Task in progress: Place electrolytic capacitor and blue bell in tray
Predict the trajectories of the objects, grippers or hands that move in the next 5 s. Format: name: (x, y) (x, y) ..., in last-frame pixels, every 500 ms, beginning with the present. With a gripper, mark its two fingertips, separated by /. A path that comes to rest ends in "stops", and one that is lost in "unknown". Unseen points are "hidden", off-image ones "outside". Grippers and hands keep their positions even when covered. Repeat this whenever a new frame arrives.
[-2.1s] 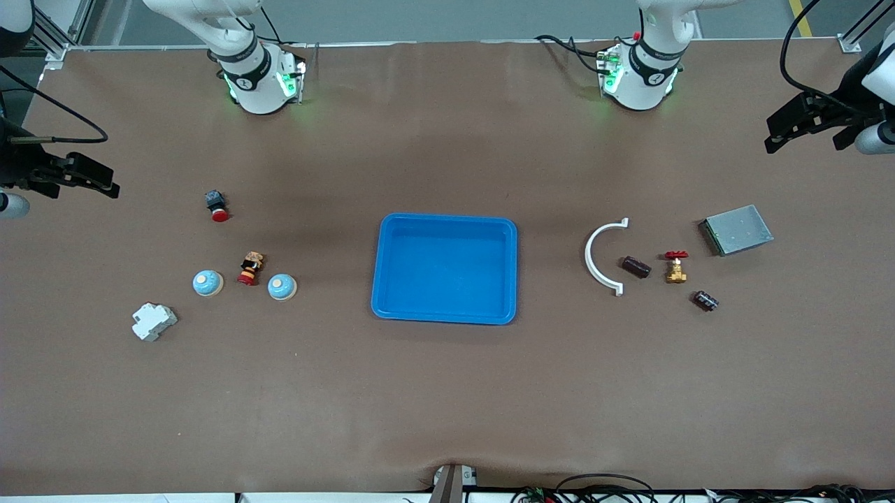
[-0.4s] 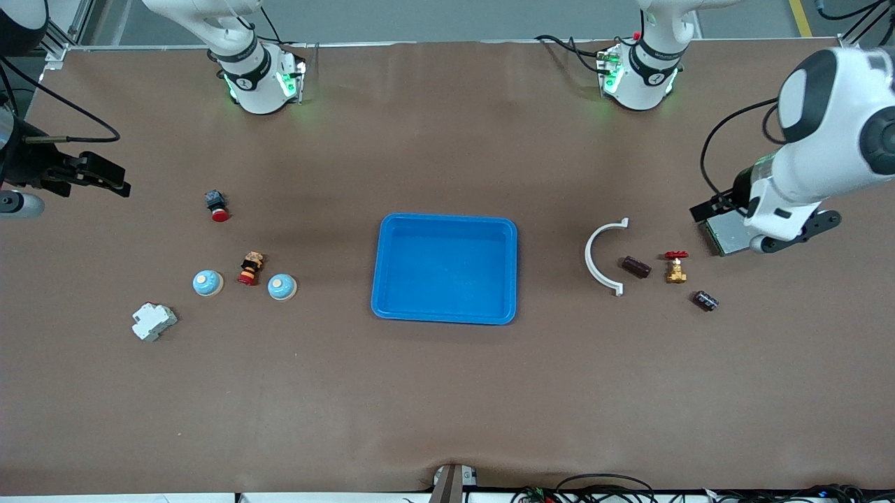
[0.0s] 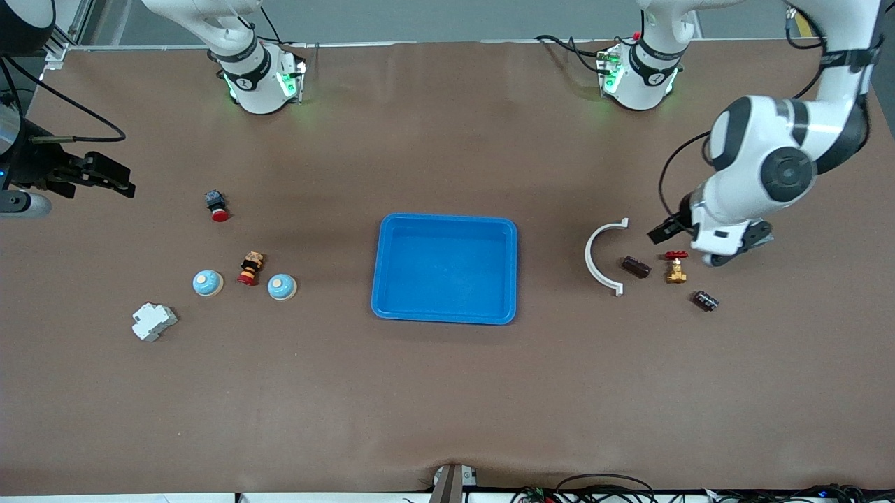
dark brown electrolytic capacitor: (636, 265) (636, 265) (636, 265) (636, 265) (636, 265) (636, 265) (638, 266) (641, 269) (601, 264) (531, 249) (491, 248)
robot's left gripper: (655, 235)/(688, 212) (629, 247)/(659, 224) (624, 260)/(643, 236) (626, 268)/(642, 245) (629, 271)/(643, 251) (631, 272)/(644, 254) (632, 269)/(639, 259) (639, 276)/(646, 266) (601, 270)/(608, 258) (524, 250)/(529, 237) (482, 242)/(484, 229)
robot's right gripper: (77, 194)/(132, 193) (88, 208)/(142, 206) (144, 239)/(189, 238) (196, 258)/(238, 263) (224, 269)/(263, 274) (254, 269)/(291, 274) (260, 270)/(296, 275) (257, 276)/(293, 282) (260, 283)/(294, 288) stops

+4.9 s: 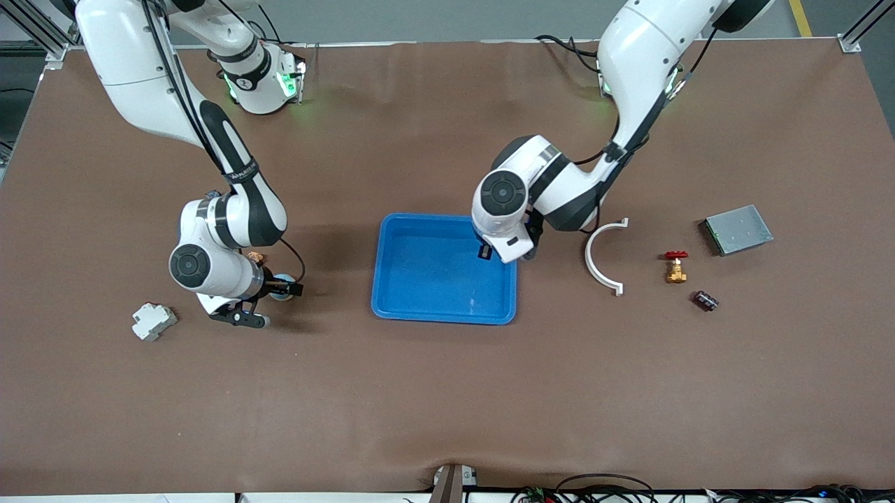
blue bell: (281, 286) (281, 286) (283, 284) (287, 280) (318, 265) (386, 243) (401, 245) (408, 245) stops
robot's left gripper: (486, 242)/(489, 230) (484, 244)/(486, 232) (487, 254)/(490, 234) (504, 275)/(511, 238) (571, 286)/(586, 247) (640, 296)/(660, 258) (697, 300)/(720, 264) (725, 310)/(752, 278) (724, 316)/(749, 285) (726, 321)/(748, 290) (720, 323)/(740, 291)
robot's right gripper: (262, 285)/(296, 290) (264, 285)/(296, 291) (270, 286)/(293, 290) (273, 279)/(297, 282) (306, 266)/(330, 272) (377, 237)/(401, 245) (388, 241)/(412, 248) (395, 242)/(419, 248) (401, 243)/(424, 248) (401, 242)/(425, 248) (387, 239)/(422, 248)

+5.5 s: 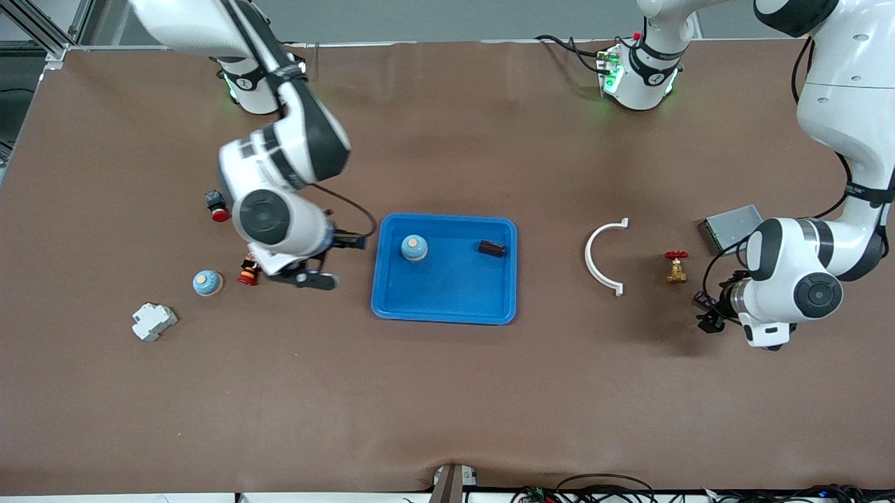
small black electrolytic capacitor: (705, 300) (706, 301) (707, 302) (703, 302) (683, 304) (642, 305) (592, 303) (542, 302) (506, 295) (490, 288) (490, 290)
robot's left gripper: (702, 318)/(722, 288) (699, 313)/(715, 289) (708, 310)/(714, 299) (703, 314)/(710, 304) (684, 313)/(691, 301) (643, 313)/(647, 300) (589, 311)/(592, 297) (542, 312)/(544, 297) (498, 301)/(499, 287) (489, 292)/(490, 279) (492, 296)/(492, 277)
robot's right gripper: (315, 235)/(356, 242) (196, 256)/(243, 254) (126, 266)/(169, 261) (144, 281)/(186, 275) (146, 293)/(186, 287) (159, 291)/(198, 286) (170, 285)/(207, 280) (176, 283)/(212, 278) (178, 285)/(214, 280) stops

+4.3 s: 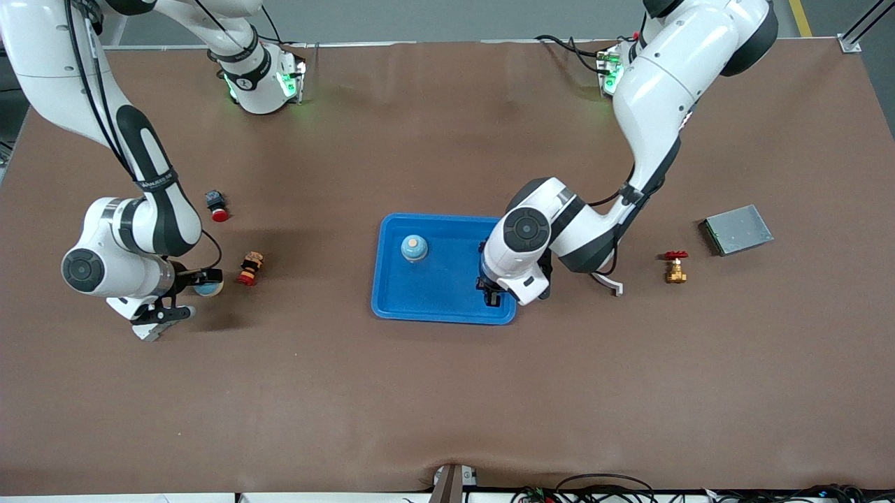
blue bell: (207, 282) (207, 282) (207, 282) (208, 282) (210, 282) (216, 280) (265, 275) (330, 270) (369, 276) (397, 281) (404, 284)
robot's left gripper: (487, 291)/(488, 278) (492, 293)/(492, 278) (504, 313)/(503, 276) (552, 332)/(552, 290) (598, 333)/(617, 292) (655, 306)/(693, 276) (692, 263)/(741, 243) (712, 215)/(767, 201) (728, 173)/(783, 165) (743, 144)/(800, 141) (736, 142)/(793, 141)
robot's right gripper: (182, 284)/(218, 279) (185, 284)/(220, 279) (186, 285)/(221, 280) (192, 285)/(217, 282) (196, 284)/(220, 280) (194, 283)/(222, 278) (252, 274)/(280, 276) (317, 266)/(345, 274) (354, 271)/(381, 279) (385, 276)/(411, 282) (391, 279)/(416, 285)

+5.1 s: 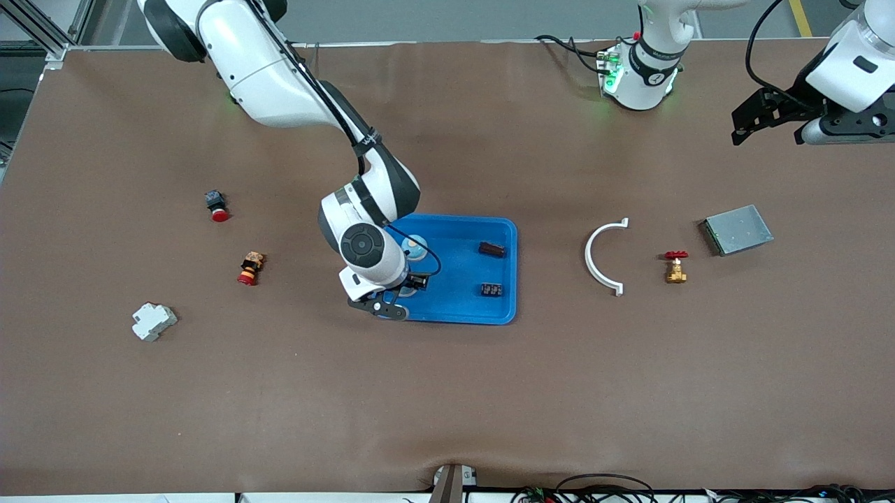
robot's right gripper: (392, 279)/(417, 285) (393, 280)/(418, 286) (393, 280)/(418, 286) (389, 280)/(424, 289) (376, 262)/(416, 271) (333, 212)/(378, 219) (278, 187)/(328, 191) (171, 199)/(219, 201) (117, 191)/(166, 196) (104, 195)/(155, 200) (69, 201)/(120, 203)

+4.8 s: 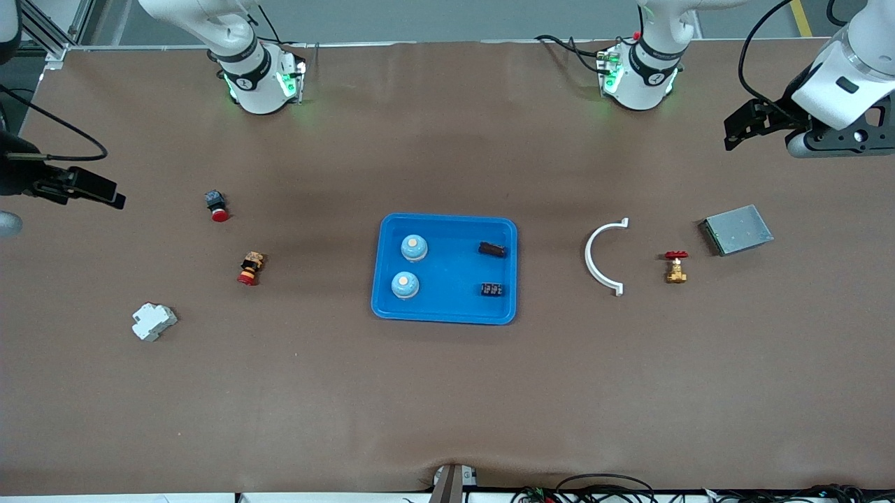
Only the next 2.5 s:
robot's left gripper: (728, 147)/(783, 145) (727, 147)/(782, 145) (724, 146)/(779, 145) (731, 146)/(788, 145) (739, 166)/(797, 165) (741, 171)/(799, 170)
robot's right gripper: (72, 200)/(124, 203) (72, 196)/(124, 199) (67, 186)/(119, 189) (49, 179)/(103, 183) (47, 179)/(101, 183) (38, 178)/(92, 183)

